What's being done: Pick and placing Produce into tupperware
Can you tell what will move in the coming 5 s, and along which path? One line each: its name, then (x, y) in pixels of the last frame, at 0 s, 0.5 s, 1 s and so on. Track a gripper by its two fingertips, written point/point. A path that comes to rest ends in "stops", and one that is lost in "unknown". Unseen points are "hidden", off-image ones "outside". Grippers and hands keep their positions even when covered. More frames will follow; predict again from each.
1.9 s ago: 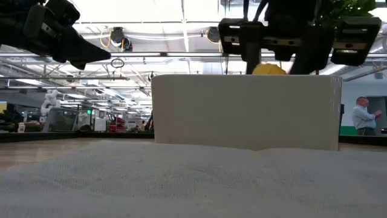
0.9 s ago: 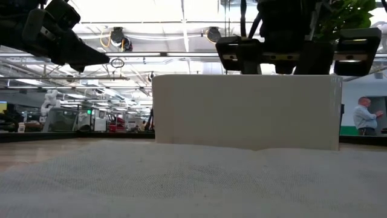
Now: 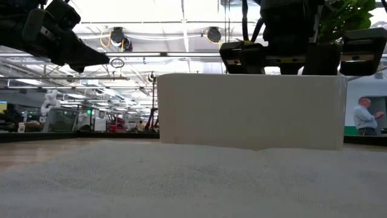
robot's right gripper: (285, 120)/(252, 116) (283, 122)/(252, 118) (285, 122)/(254, 120) (288, 122)/(251, 120) (276, 109)/(241, 109) (263, 104)/(234, 101) (247, 87)/(234, 85) (233, 87)/(232, 87) (236, 92)/(236, 92) (242, 110)/(242, 110) (256, 117)/(256, 117)

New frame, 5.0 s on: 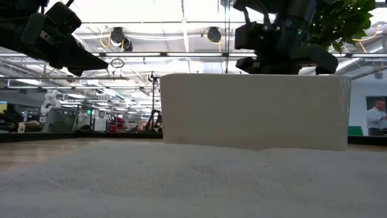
robot's left gripper: (109, 65)/(108, 65) (109, 65)/(108, 65) (109, 65)/(108, 65) (109, 65)/(108, 64) (110, 62)/(109, 62) (112, 58)/(111, 57) (112, 59)/(112, 58) (113, 52)/(112, 51) (106, 30)/(106, 29) (102, 27)/(102, 27) (102, 28)/(102, 28)
robot's right gripper: (256, 117)/(256, 117) (264, 119)/(264, 119) (246, 113)/(246, 113) (234, 93)/(234, 93) (238, 57)/(238, 57) (248, 16)/(248, 16) outside outside outside (312, 23)/(312, 23) (313, 30)/(313, 30)

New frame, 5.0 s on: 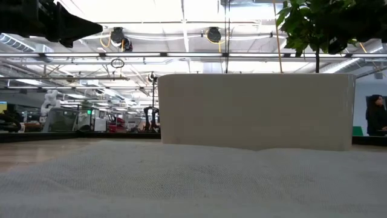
robot's left gripper: (102, 28)/(102, 28) (102, 28)/(102, 28) (103, 27)/(103, 27) (94, 24)/(94, 24) (88, 27)/(88, 27) (92, 38)/(92, 38) (93, 55)/(93, 55) stops
robot's right gripper: (313, 30)/(313, 30) (316, 45)/(316, 45) (303, 52)/(303, 52) (305, 38)/(305, 38) (305, 43)/(305, 43) (310, 40)/(310, 40) (310, 51)/(310, 51) (307, 58)/(307, 58) (307, 52)/(307, 52) stops

